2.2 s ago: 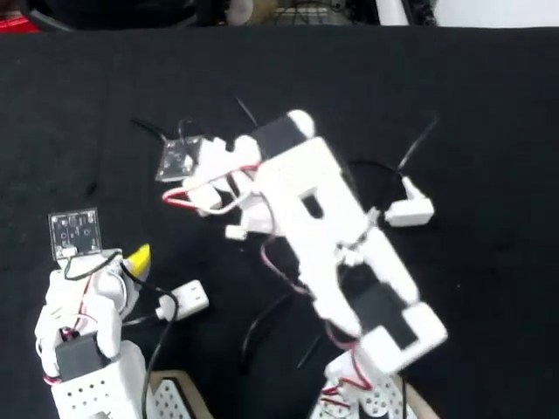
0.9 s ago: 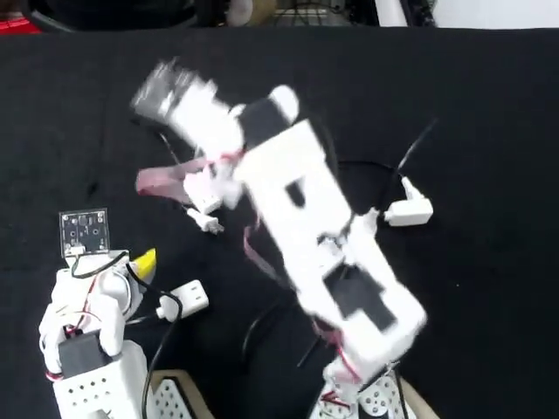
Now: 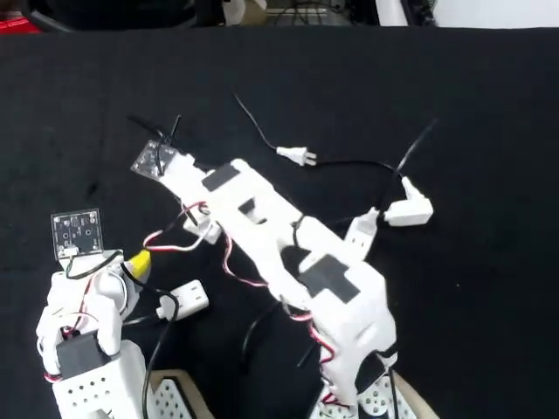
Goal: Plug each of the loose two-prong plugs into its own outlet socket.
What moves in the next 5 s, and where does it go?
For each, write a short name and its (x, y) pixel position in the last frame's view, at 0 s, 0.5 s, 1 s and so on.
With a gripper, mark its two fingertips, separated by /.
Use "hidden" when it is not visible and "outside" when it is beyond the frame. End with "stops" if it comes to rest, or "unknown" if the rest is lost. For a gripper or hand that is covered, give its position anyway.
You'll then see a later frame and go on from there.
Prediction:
white two-prong plug with black cord: (204, 224) (206, 221) hidden hidden hidden hidden (264, 256) (232, 260) (207, 264) hidden (241, 242)
left gripper: (148, 250)/(144, 251) (149, 248)/(145, 250) (149, 248)/(145, 250) (149, 248)/(145, 250) (149, 248)/(145, 250) (149, 248)/(145, 250) (149, 248)/(145, 250) (144, 228)/(109, 242) (157, 218)/(96, 234) (215, 238)/(152, 230) (178, 250)/(130, 245)
right gripper: (205, 236)/(224, 216) (207, 231)/(222, 215) (226, 240)/(238, 228) (234, 244)/(244, 234) (231, 244)/(241, 233) (231, 244)/(241, 233) (250, 254)/(260, 244) (227, 266)/(237, 257) (211, 277)/(220, 267) (224, 277)/(234, 267) (238, 253)/(248, 243)

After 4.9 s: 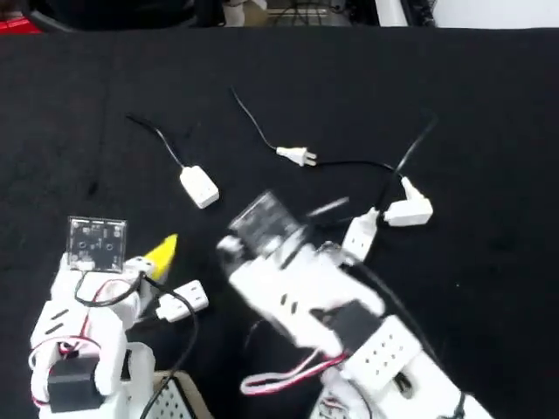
white two-prong plug with black cord: (232, 247) (274, 221) (286, 209) (286, 209) (291, 208) (295, 207) (297, 206) (297, 206) (286, 202) (234, 223) (203, 237)
white outlet socket with black cord: (183, 301) (183, 301) (182, 297) (180, 297) (183, 294) (185, 292) (188, 278) (190, 259) stops
left gripper: (176, 235)/(122, 237) (185, 312)/(161, 278) (190, 312)/(173, 284) (191, 303)/(177, 284) (195, 300)/(181, 282) (199, 298)/(184, 280) (204, 283)/(187, 266) (211, 273)/(186, 248) (178, 245)/(145, 223) (163, 264)/(146, 253) (155, 278)/(148, 273)
right gripper: (230, 258)/(240, 248) (269, 232)/(280, 223) (283, 222)/(294, 214) (283, 222)/(294, 214) (287, 220)/(298, 213) (290, 219)/(302, 212) (293, 218)/(304, 211) (293, 218)/(304, 211) (282, 214)/(293, 206) (232, 234)/(242, 225) (202, 247)/(212, 237)

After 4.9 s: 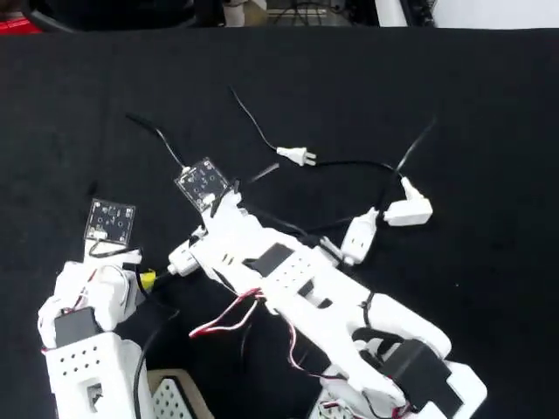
white two-prong plug with black cord: (203, 236) (204, 239) hidden hidden hidden (224, 256) (267, 290) (287, 307) stops
white outlet socket with black cord: (191, 255) (192, 257) (193, 257) (195, 259) (197, 262) (210, 274) (242, 297) (258, 306) stops
white outlet socket with short black cord: (199, 186) (199, 186) hidden hidden hidden (199, 186) (199, 186) (199, 186) (199, 186) (185, 209) (171, 252)
white socket with inserted plug: (322, 263) (322, 263) (322, 263) (322, 263) (322, 264) (322, 264) (328, 268) (332, 271) stops
left gripper: (155, 278)/(148, 273) (155, 278)/(149, 273) (158, 276)/(151, 271) (169, 265)/(162, 262) (180, 253)/(172, 252) (203, 254)/(193, 254) (217, 246)/(207, 248) (187, 192)/(161, 206) (208, 150)/(164, 184) (179, 179)/(170, 181) (169, 224)/(158, 226)
right gripper: (202, 246)/(211, 237) (202, 250)/(212, 241) (206, 252)/(217, 241) (241, 245)/(256, 230) (277, 238)/(295, 220) (305, 232)/(327, 211) (310, 227)/(332, 207) (323, 221)/(345, 202) (327, 236)/(349, 218) stops

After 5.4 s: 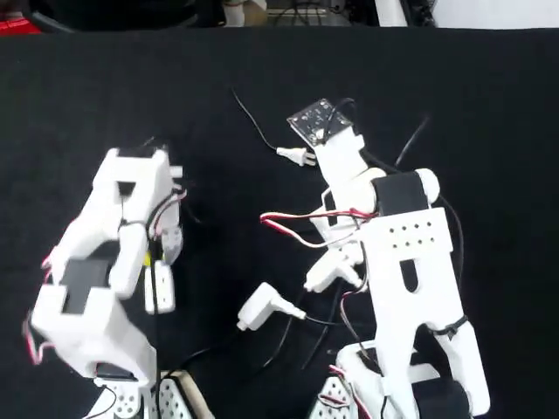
white outlet socket with short black cord: (159, 286) (155, 298) (155, 298) (158, 296) (167, 295) (205, 292) (222, 290) (224, 289) (206, 295) (183, 304) (183, 304)
left gripper: (161, 260)/(148, 262) (188, 240)/(147, 258) (171, 276)/(128, 276) (172, 287)/(140, 289) (179, 298)/(156, 299) (207, 301)/(192, 295) (195, 303)/(188, 293) (217, 287)/(196, 277) (221, 277)/(194, 273) (191, 281)/(172, 288) (177, 292)/(166, 321)

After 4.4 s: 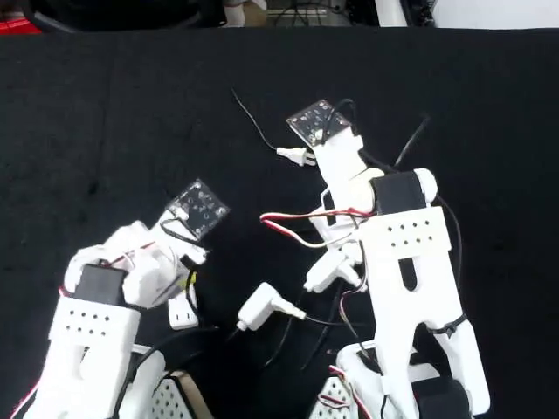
left gripper: (194, 279)/(173, 281) (180, 290)/(167, 314) (187, 294)/(176, 322) (193, 292)/(182, 323) (196, 288)/(182, 326) (190, 262)/(181, 325) (190, 265)/(179, 317) (153, 242)/(142, 272) (103, 212)/(95, 217) (106, 225)/(100, 229) (109, 228)/(103, 231)
right gripper: (325, 237)/(348, 220) (325, 237)/(348, 220) (325, 237)/(348, 220) (325, 237)/(348, 220) (325, 237)/(348, 220) (325, 237)/(348, 220) (325, 237)/(348, 220) (288, 246)/(312, 230) (227, 266)/(254, 253) (176, 297)/(208, 292) (170, 309)/(201, 301)

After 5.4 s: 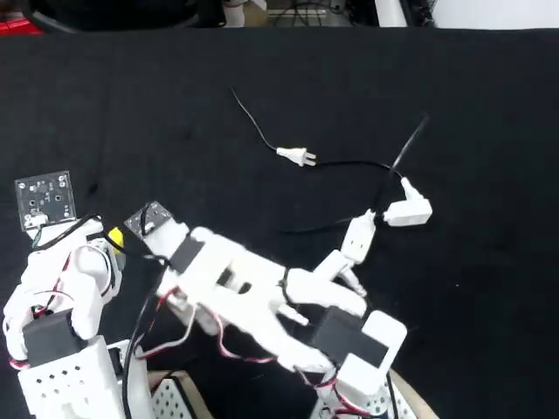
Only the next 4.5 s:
white outlet socket with short black cord: (186, 307) (208, 289) (230, 270) (239, 263) (239, 263) hidden hidden hidden hidden (238, 260)
left gripper: (117, 228)/(111, 231) (116, 225)/(110, 228) (115, 221)/(109, 225) (145, 230)/(142, 246) (195, 246)/(198, 283) (212, 247)/(212, 286) (220, 245)/(215, 281) (220, 246)/(216, 287) (226, 246)/(221, 286) (226, 249)/(230, 279)
right gripper: (181, 315)/(203, 297) (206, 286)/(227, 267) (230, 258)/(252, 238) (273, 234)/(295, 215) (329, 213)/(351, 197) (345, 205)/(367, 190) (351, 200)/(373, 186) stops

